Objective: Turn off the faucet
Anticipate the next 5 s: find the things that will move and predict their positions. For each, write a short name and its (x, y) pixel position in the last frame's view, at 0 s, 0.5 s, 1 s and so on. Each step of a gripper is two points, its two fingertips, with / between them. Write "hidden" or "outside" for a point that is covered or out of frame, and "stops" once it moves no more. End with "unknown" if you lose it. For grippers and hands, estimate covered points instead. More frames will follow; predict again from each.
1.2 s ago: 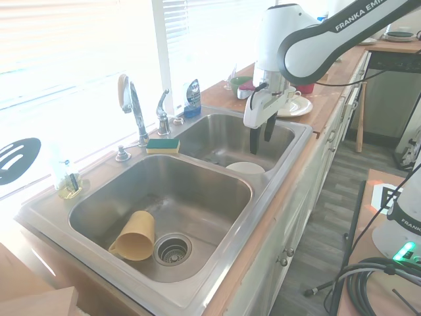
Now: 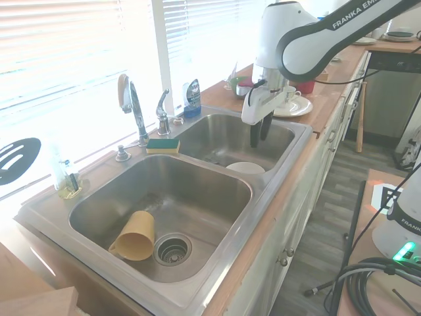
robot gripper: (254, 147)/(263, 140) (211, 122)/(216, 120) (188, 99)/(191, 98) (176, 82)/(178, 82) (171, 90)/(173, 89) (170, 96)/(172, 95) (168, 97)/(170, 96) (161, 83)/(163, 82) (159, 87)/(161, 86) (159, 93)/(161, 93) (160, 99)/(162, 99)

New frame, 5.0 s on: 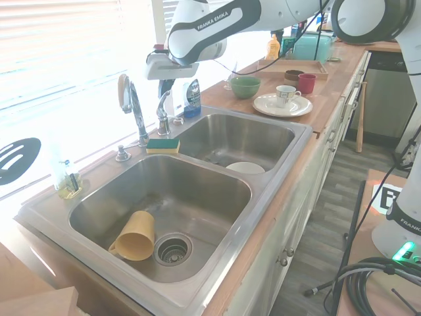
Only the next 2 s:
robot gripper: (160, 99)/(162, 99) (163, 107)/(165, 106) (164, 107)/(166, 106) (191, 117)/(193, 116) (218, 128)/(220, 126)

